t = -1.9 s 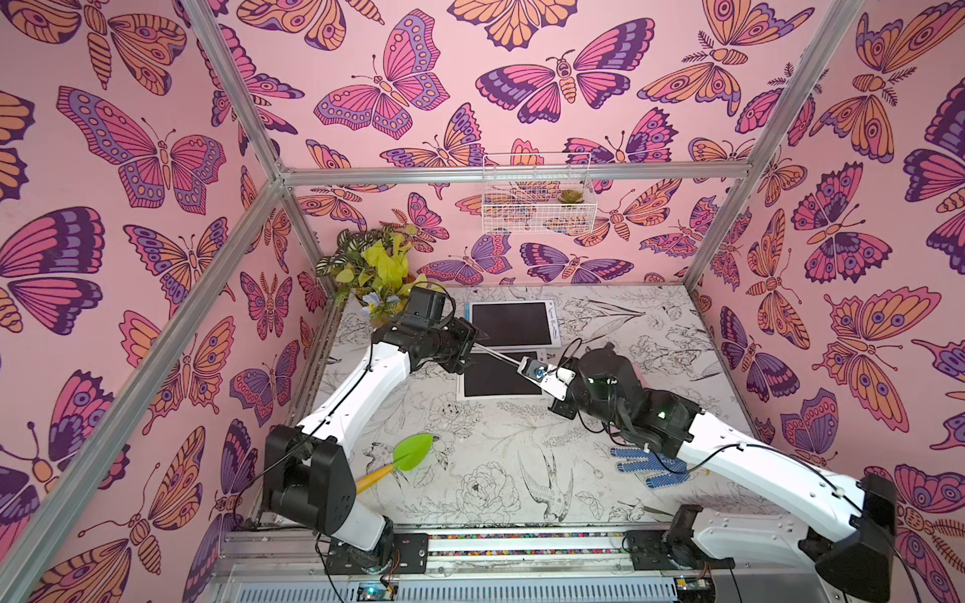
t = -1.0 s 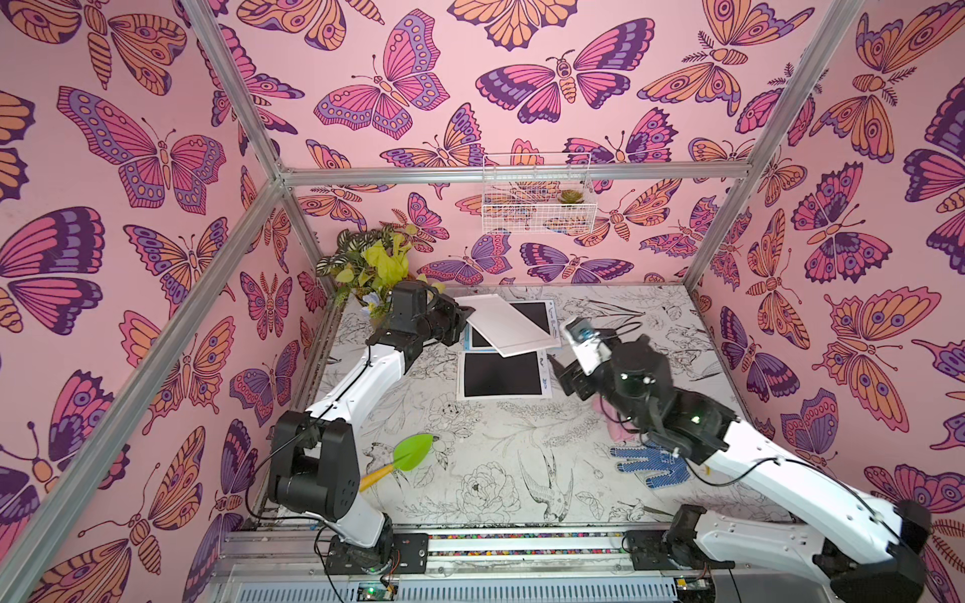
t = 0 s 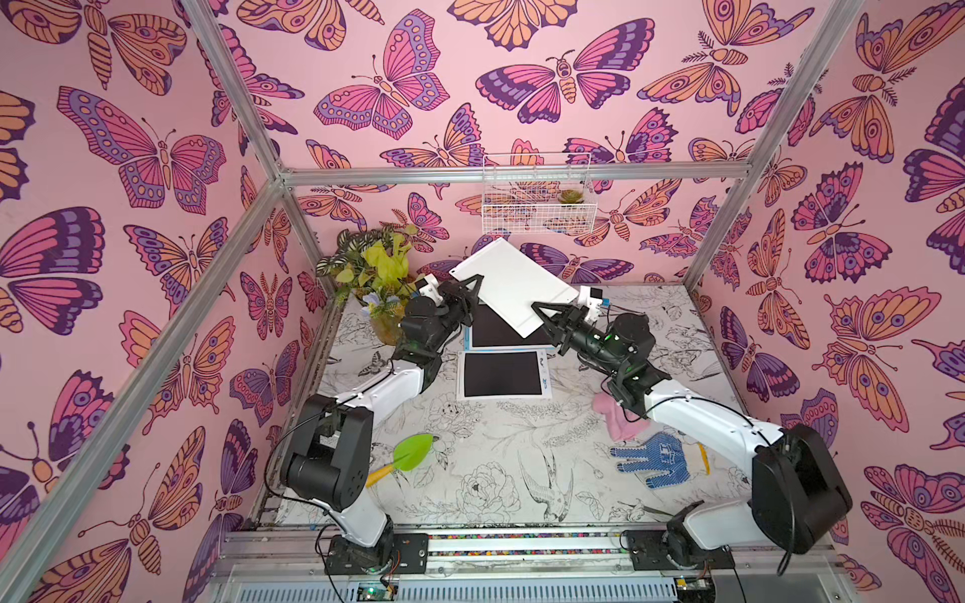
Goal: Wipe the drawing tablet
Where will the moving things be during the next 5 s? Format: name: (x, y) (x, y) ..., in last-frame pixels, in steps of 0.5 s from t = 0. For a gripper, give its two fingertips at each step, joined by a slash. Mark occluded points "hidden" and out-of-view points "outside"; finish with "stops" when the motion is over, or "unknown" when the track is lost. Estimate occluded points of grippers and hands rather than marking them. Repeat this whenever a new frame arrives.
white-backed drawing tablet: (514, 285) (517, 345) (519, 404) (503, 447) stops
pink cloth: (623, 407) (623, 407) (623, 407) (623, 407) (623, 407) (623, 405) (624, 402) (621, 398) (606, 390) (533, 441) (506, 452)
robot's left gripper: (482, 277)/(482, 276) (482, 322)/(482, 300) (443, 394)/(462, 378) (431, 441)/(454, 428) (437, 453)/(460, 442) (442, 448)/(464, 437) (446, 447)/(469, 436) (447, 445)/(468, 435) (436, 462)/(454, 454) (434, 465)/(449, 460) (443, 461)/(450, 458)
robot's right gripper: (533, 305)/(532, 310) (557, 312)/(557, 314) (550, 411)/(551, 412) (534, 445)/(534, 445) (558, 424)/(575, 423) (596, 389)/(631, 376) (610, 410)/(641, 394) (608, 397)/(622, 392) (605, 374)/(609, 373) (523, 443)/(526, 440) (497, 444)/(500, 441)

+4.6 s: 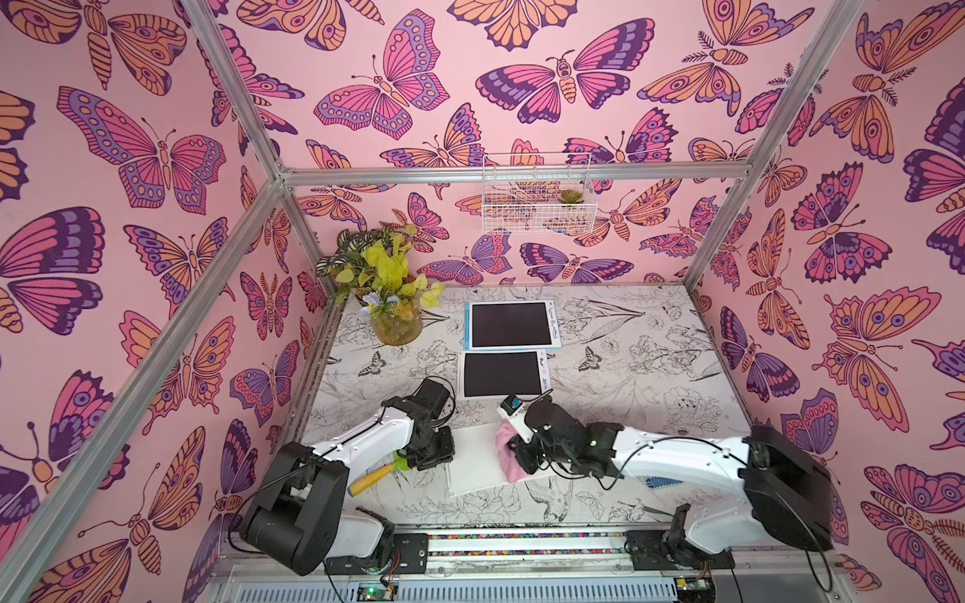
white-backed drawing tablet: (501, 454) (501, 454) (502, 453) (507, 450) (510, 448) (516, 445) (521, 443) (523, 443) stops
pink cloth: (516, 454) (515, 450) (541, 442) (539, 442) (543, 454) (561, 457) (564, 455) (546, 466) (535, 466) (520, 453) (504, 440)
robot's left gripper: (436, 464)/(450, 459) (443, 461)/(449, 458) (444, 460)/(450, 458) (450, 457)/(456, 455) (454, 455)/(460, 453) (460, 452)/(465, 450) (463, 450)/(468, 448) (464, 449)/(469, 447) (465, 449)/(471, 446) (470, 446)/(475, 444) (473, 443)/(477, 441)
robot's right gripper: (507, 444)/(509, 442) (517, 439)/(519, 437) (492, 446)/(494, 443) (527, 437)/(530, 436) (552, 431)/(555, 430) (563, 431)/(566, 430) (553, 437)/(556, 436) (526, 445)/(529, 444) (494, 457)/(497, 456) (515, 436)/(518, 435) (507, 422)/(509, 421)

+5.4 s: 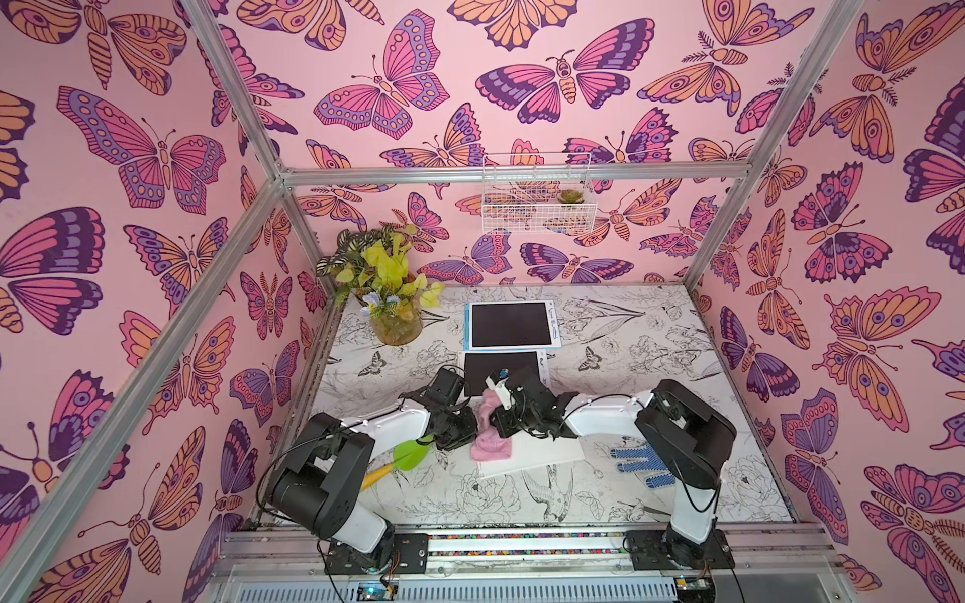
pink cloth: (492, 430) (494, 431) (510, 439) (516, 455) (496, 471) (511, 466) (543, 444) (513, 439) (617, 436) (632, 437) (633, 437)
robot's right gripper: (489, 421)/(491, 419) (483, 418)/(485, 417) (490, 422)/(493, 420) (482, 460)/(484, 457) (479, 463)/(481, 461) (534, 444)/(537, 443) (544, 424)/(547, 423) (515, 420)/(518, 419) (621, 412)/(624, 413) (641, 411)/(670, 420) (625, 410)/(654, 415)

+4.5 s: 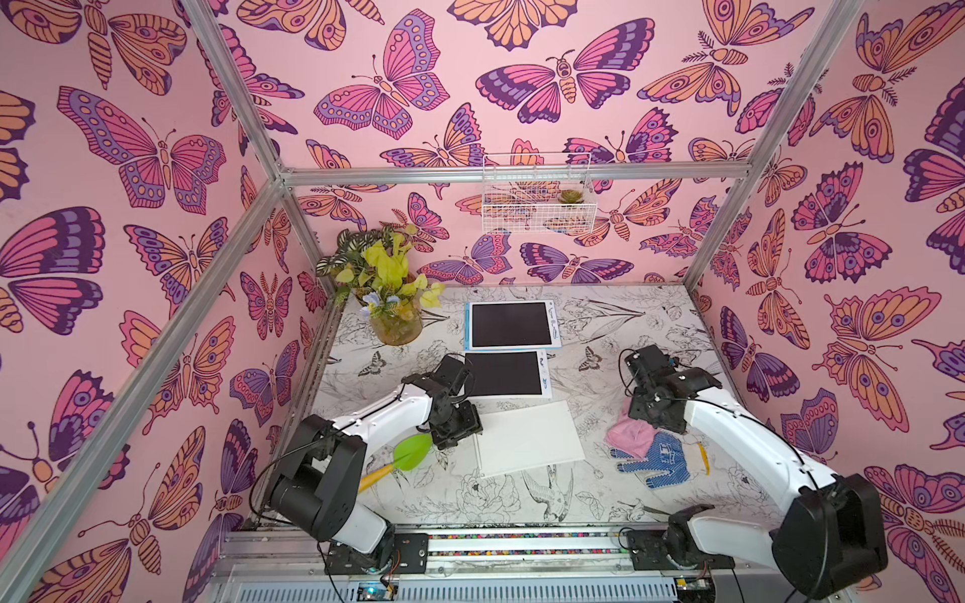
white-backed drawing tablet: (529, 439) (529, 439) (542, 435) (564, 425) (583, 408) (605, 400) (615, 394) (619, 389) (621, 374) (625, 361) (626, 359)
pink cloth: (632, 437) (633, 437) (634, 432) (638, 424) (645, 417) (663, 413) (674, 412) (678, 411) stops
robot's left gripper: (458, 443)/(481, 432) (469, 452)/(490, 440) (492, 449)/(509, 439) (512, 443)/(528, 433) (540, 423)/(554, 413) (560, 406)/(573, 396) (571, 390)/(585, 378) (547, 395)/(563, 382) (489, 411)/(506, 396) (445, 404)/(460, 388) (447, 384)/(463, 370)
robot's right gripper: (641, 411)/(670, 420) (625, 410)/(654, 415) (567, 430)/(591, 433) (573, 400)/(595, 404) (578, 367)/(598, 371) (584, 349)/(604, 353) (605, 382)/(627, 389) (604, 418)/(626, 429) (600, 380)/(618, 391) (559, 358)/(577, 364) (535, 353)/(552, 359)

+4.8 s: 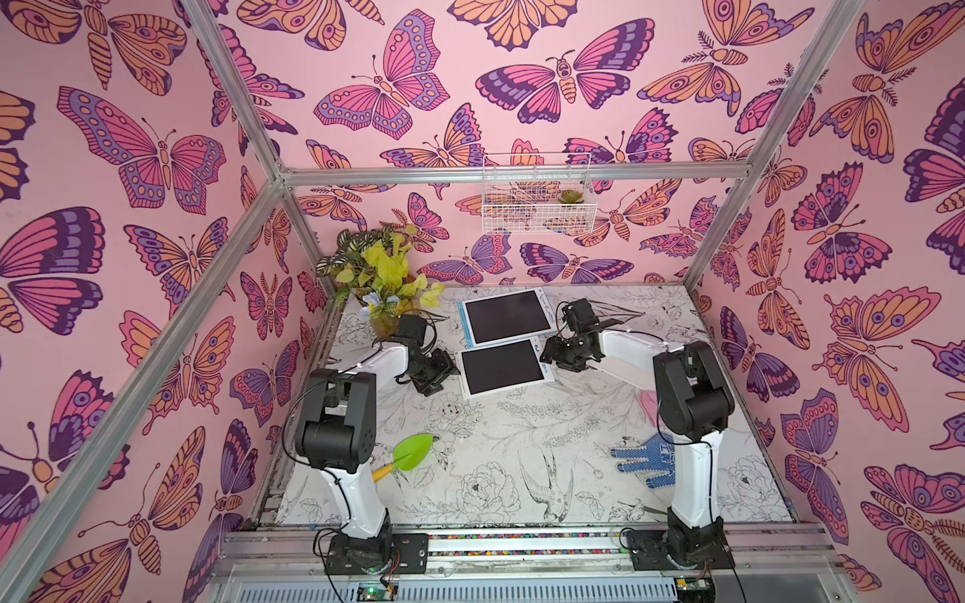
white-framed drawing tablet: (504, 366) (504, 375) (506, 395) (508, 413) stops
pink cloth: (675, 404) (675, 404) (675, 404) (675, 404) (676, 404) (677, 404) (621, 388) (553, 401) (534, 402) (528, 401) (524, 402)
robot's left gripper: (444, 387)/(460, 372) (458, 382)/(473, 368) (458, 414)/(475, 401) (448, 425)/(468, 410) (465, 426)/(486, 415) (456, 429)/(475, 418) (448, 424)/(461, 418) (450, 420)/(461, 415) stops
robot's right gripper: (540, 359)/(557, 365) (529, 355)/(545, 362) (535, 395)/(553, 399) (572, 383)/(595, 387) (682, 391)/(706, 406) (679, 398)/(680, 399) (610, 357)/(612, 357) (538, 395)/(540, 394) (533, 391)/(552, 380) (517, 390)/(534, 381) (550, 386)/(553, 385)

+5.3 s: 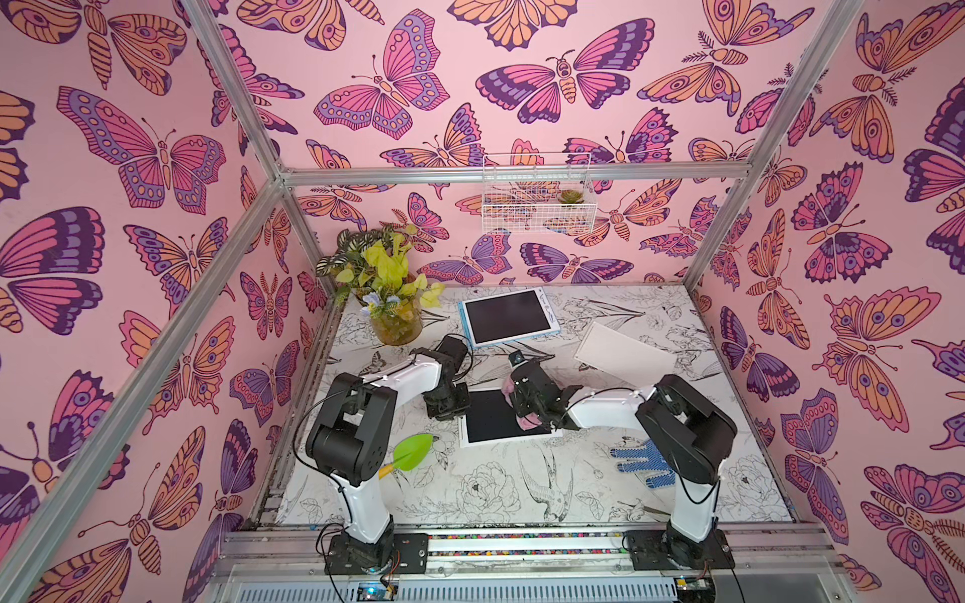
pink cloth: (522, 403) (545, 400) (537, 403) (526, 417) (537, 421) (536, 430) (543, 432) (561, 428) (559, 435) (542, 432) (514, 425)
robot's right gripper: (521, 389)/(523, 388) (525, 385)/(527, 384) (534, 392)/(537, 391) (538, 400)/(540, 399) (540, 408)/(543, 407) (545, 420)/(547, 419) (542, 420)/(544, 419) (551, 419)/(554, 418) (558, 429)/(560, 428) (546, 424)/(548, 423) (533, 409)/(535, 408)

